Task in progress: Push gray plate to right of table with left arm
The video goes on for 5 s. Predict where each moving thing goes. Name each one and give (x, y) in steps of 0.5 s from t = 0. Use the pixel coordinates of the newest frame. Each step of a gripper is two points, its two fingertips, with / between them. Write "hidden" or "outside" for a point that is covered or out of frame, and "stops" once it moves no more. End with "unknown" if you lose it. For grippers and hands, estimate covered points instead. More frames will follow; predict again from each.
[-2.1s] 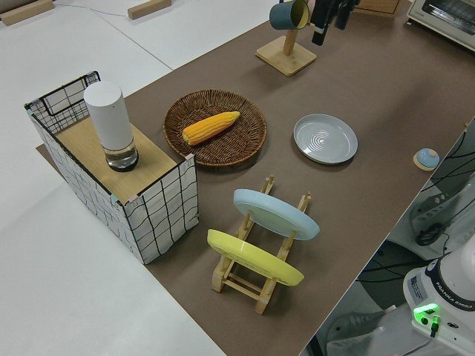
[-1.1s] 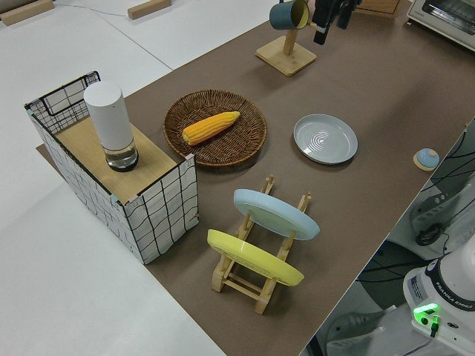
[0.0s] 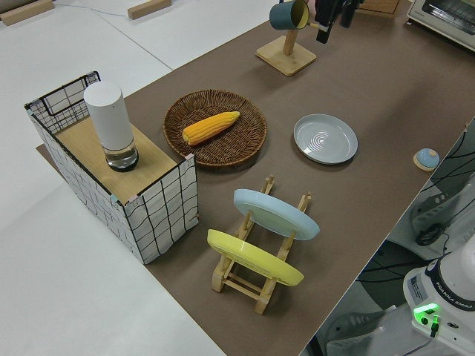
gray plate: (326, 139) (326, 139) (326, 139) (326, 139) (326, 139) (326, 139) (326, 139) (326, 139) (328, 139) (331, 140) (352, 122)
black robot gripper: (321, 42)/(344, 27) (323, 43)/(345, 26) (318, 66)/(337, 48) (312, 102)/(329, 82) (312, 134)/(326, 113) (314, 156)/(327, 134) (316, 161)/(327, 140) (319, 164)/(328, 145) (320, 165)/(327, 150) (320, 163)/(323, 157) (345, 143)/(348, 138)

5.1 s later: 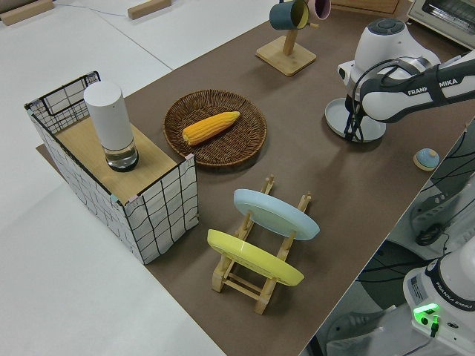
gray plate: (355, 119) (366, 110) (377, 101) (386, 93) (392, 89) (397, 85) (400, 82) stops
black robot gripper: (348, 140)/(351, 135) (360, 130)/(363, 125) (372, 121)/(375, 116) (383, 112)/(387, 107) (387, 110)/(394, 101) (391, 107)/(401, 94) (383, 101)/(396, 85) (359, 90)/(374, 72) (348, 74)/(366, 57) (337, 59)/(357, 41) (328, 45)/(350, 27)

